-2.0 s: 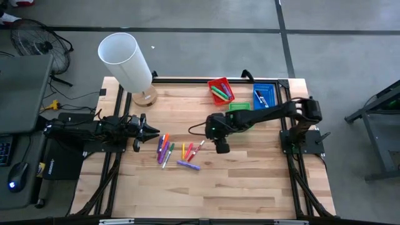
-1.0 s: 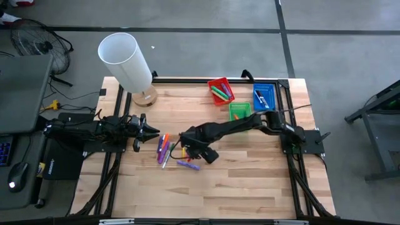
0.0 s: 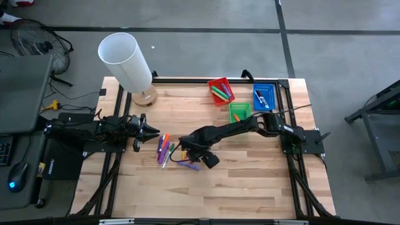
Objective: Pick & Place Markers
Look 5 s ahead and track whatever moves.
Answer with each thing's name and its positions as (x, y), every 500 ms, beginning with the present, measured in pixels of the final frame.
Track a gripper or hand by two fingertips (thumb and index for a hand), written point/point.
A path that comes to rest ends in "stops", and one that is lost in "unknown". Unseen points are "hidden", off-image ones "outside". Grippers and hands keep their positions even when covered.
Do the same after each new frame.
white marker with red cap: (196, 151) hidden hidden hidden hidden hidden hidden hidden hidden hidden (259, 81)
robot's right gripper: (203, 159)/(198, 152) (203, 157)/(200, 152) (203, 158)/(200, 155) (203, 158)/(202, 157) (203, 158)/(203, 157) (203, 158)/(203, 157) (207, 154)/(206, 154) (221, 142)/(221, 141) (228, 125)/(228, 124) (236, 100)/(236, 99) (254, 78)/(255, 77)

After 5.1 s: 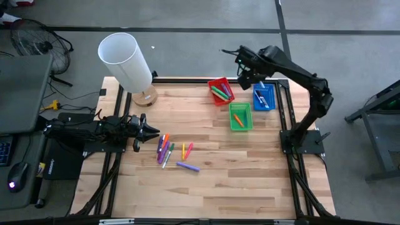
white marker with red cap: (259, 81) (263, 97) (262, 99) (262, 99) (261, 98) (261, 98) (261, 98) (261, 98) (261, 98) hidden (261, 98)
robot's right gripper: (258, 77)/(259, 77) (269, 94)/(270, 93) (263, 99)/(263, 99) (264, 97)/(265, 97) (265, 97)/(266, 97) (265, 98)/(267, 97) (262, 100)/(265, 99) (258, 102)/(260, 101) (239, 102)/(241, 100) (223, 120)/(224, 117) (223, 139)/(223, 136)

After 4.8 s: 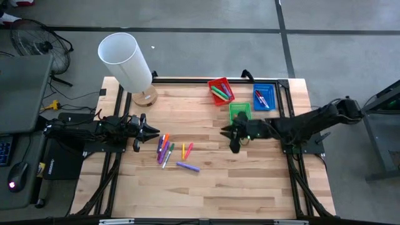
robot's right gripper: (219, 132)/(220, 130) (219, 149)/(220, 146) (197, 171)/(198, 168) (193, 164)/(194, 160) (191, 166)/(194, 158) (187, 169)/(189, 161) (189, 171)/(192, 163) (195, 164)/(197, 156) (195, 160)/(197, 152) (194, 160)/(195, 156) (194, 159)/(194, 157)

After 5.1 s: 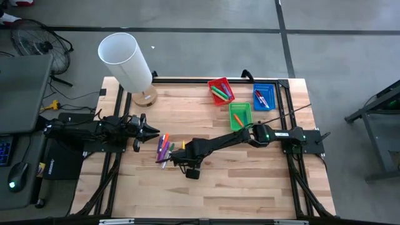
human hand: outside outside outside outside outside outside outside (199, 220)/(197, 214) (205, 213)/(202, 206) (206, 215)/(204, 208) (207, 220)/(205, 214)
robot's right gripper: (194, 159)/(194, 157) (193, 160)/(194, 158) (193, 162)/(194, 159) (193, 164)/(193, 161) (194, 162)/(195, 160) (206, 131)/(207, 129) (218, 97)/(219, 95) (226, 85)/(228, 83) (227, 94)/(228, 92) (224, 95)/(226, 93) (223, 94)/(226, 91)

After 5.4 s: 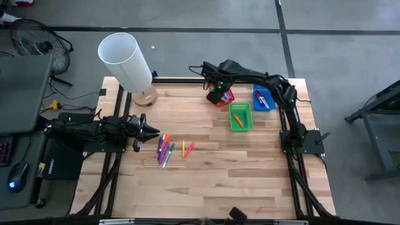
robot's right gripper: (220, 94)/(223, 91) (216, 112)/(217, 108) (203, 137)/(202, 132) (196, 143)/(193, 138) (191, 146)/(188, 142) (192, 151)/(188, 147) (191, 152)/(188, 148) (193, 154)/(190, 150) (195, 153)/(192, 150) stops

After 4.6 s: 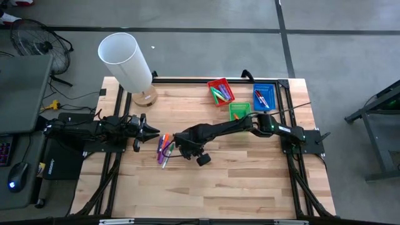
robot's right gripper: (195, 150)/(195, 149) (195, 150)/(195, 149) (195, 150)/(195, 149) (196, 150)/(195, 149) (201, 144)/(200, 143) (216, 133)/(216, 132) (229, 130)/(229, 128) (242, 122)/(243, 121) (236, 118)/(237, 118) (237, 119)/(239, 118) (236, 119)/(241, 116)

